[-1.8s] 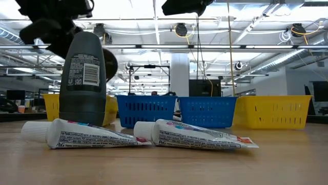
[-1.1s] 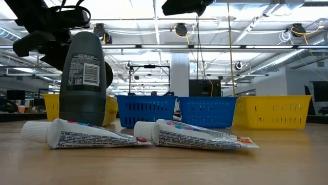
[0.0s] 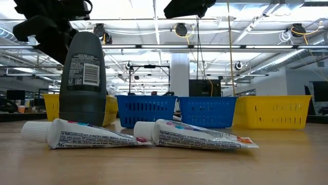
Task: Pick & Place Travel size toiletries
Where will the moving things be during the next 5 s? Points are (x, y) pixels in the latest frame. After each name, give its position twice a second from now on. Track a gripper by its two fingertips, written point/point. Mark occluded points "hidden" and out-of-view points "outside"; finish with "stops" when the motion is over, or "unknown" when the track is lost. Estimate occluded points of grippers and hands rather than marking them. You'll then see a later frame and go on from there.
dark gray roll-on deodorant: (83, 84) (83, 84) (83, 84) (83, 84) (84, 84) (84, 83) (89, 83) (101, 85) (106, 87) (111, 89) (127, 56)
robot's left gripper: (83, 70)/(78, 72) (73, 67)/(69, 68) (85, 48)/(75, 38) (77, 42)/(60, 22) (87, 53)/(75, 35) (84, 52)/(72, 32) (96, 76)/(89, 61) (113, 74)/(110, 60) (118, 71)/(117, 58) (120, 72)/(120, 66) (125, 40)/(124, 34)
robot's right gripper: (166, 12)/(167, 15) (167, 15)/(168, 18) (168, 16)/(169, 18) (168, 16)/(169, 19) stops

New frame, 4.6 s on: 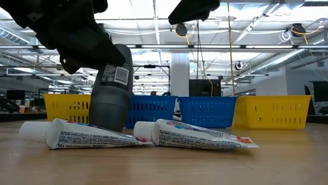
dark gray roll-on deodorant: (112, 89) (130, 47) (148, 5) (154, 4) (161, 1) (167, 5) (174, 12) (184, 33) (194, 62) hidden hidden
robot's left gripper: (120, 72)/(120, 66) (129, 23)/(129, 16) outside outside outside outside outside (148, 8)/(154, 5) (145, 33)/(151, 33) (146, 45)/(152, 44) (146, 46)/(152, 46)
robot's right gripper: (170, 19)/(171, 22) (171, 15)/(170, 18) (169, 1)/(167, 7) outside/(159, 4) (146, 9)/(146, 19) (147, 16)/(147, 23) (153, 26)/(154, 31) (180, 50)/(181, 52) (191, 83)/(194, 83) (196, 93)/(200, 94) (192, 87)/(195, 89)

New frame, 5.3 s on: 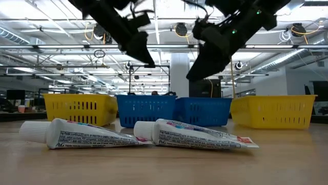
robot's left gripper: (149, 62)/(153, 63) (151, 91)/(157, 88) (149, 101)/(158, 95) (150, 107)/(158, 101) (152, 109)/(160, 102) (154, 108)/(162, 101) (153, 109)/(161, 102) (154, 108)/(162, 102) (156, 114)/(164, 107) (157, 113)/(164, 107) (159, 113)/(166, 106)
robot's right gripper: (188, 76)/(191, 79) (183, 55)/(185, 61) (182, 54)/(184, 60) (181, 67)/(186, 70) (185, 85)/(190, 88) (177, 93)/(180, 97) (175, 107)/(178, 110) (175, 108)/(176, 110) (173, 113)/(174, 114) (171, 111)/(172, 112) (171, 110)/(171, 111)

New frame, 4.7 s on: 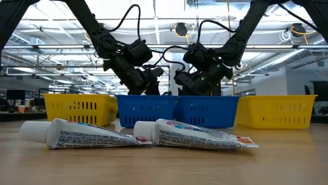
robot's left gripper: (157, 113)/(164, 106) (159, 114)/(166, 107) (158, 115)/(167, 106) (158, 119)/(166, 110) (156, 122)/(163, 115) (155, 123)/(160, 118) (154, 115)/(154, 115) (153, 93)/(154, 92) stops
robot's right gripper: (171, 111)/(172, 112) (171, 110)/(171, 111) (170, 110)/(171, 111) (171, 112)/(172, 112) (173, 114)/(174, 115) (172, 112)/(173, 113) (173, 113)/(174, 113) (173, 95)/(173, 96) (176, 97)/(179, 96) (179, 102)/(183, 99) (180, 105)/(182, 103)

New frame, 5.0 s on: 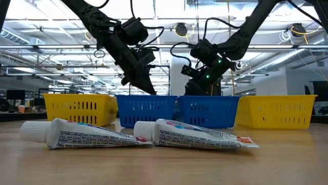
dark toiletry tube: hidden hidden hidden (175, 94) (186, 79) (199, 73) (201, 81) (203, 89) hidden hidden hidden
robot's left gripper: (153, 93)/(154, 93) (154, 92)/(154, 92) (154, 92)/(155, 92) (154, 93)/(154, 92) (153, 93)/(154, 93) (150, 63)/(150, 62) (149, 55)/(150, 55) (153, 51)/(153, 50) (152, 51)/(153, 50) (132, 33)/(131, 30) (63, 64)/(61, 61)
robot's right gripper: (180, 105)/(182, 103) (173, 114)/(176, 112) (172, 118)/(174, 116) (171, 100)/(174, 99) (188, 78)/(189, 79) (208, 76)/(209, 77) (214, 80)/(219, 81) (212, 91)/(218, 91) (205, 88)/(213, 88) (201, 83)/(206, 83) (193, 76)/(198, 77)

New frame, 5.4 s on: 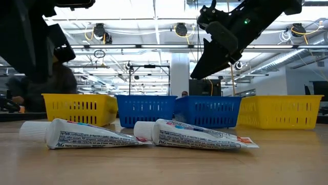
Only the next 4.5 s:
white toothpaste tube: (78, 135) (78, 135) (80, 134) (67, 133) (90, 92) (119, 54) (133, 41) (134, 40) stops
robot's left gripper: (44, 83)/(28, 71) (42, 139)/(19, 135) (46, 151)/(29, 150) (31, 154)/(25, 154) (61, 96)/(58, 94) (103, 68)/(103, 67) (121, 49)/(122, 50) (123, 48)/(124, 48) stops
robot's right gripper: (193, 76)/(198, 77) (193, 76)/(198, 76) (193, 76)/(198, 77) (193, 76)/(198, 77) (193, 76)/(198, 76) (173, 47)/(177, 56) (167, 34)/(171, 45) (165, 23)/(168, 34) (163, 26)/(166, 35) (160, 32)/(161, 36)

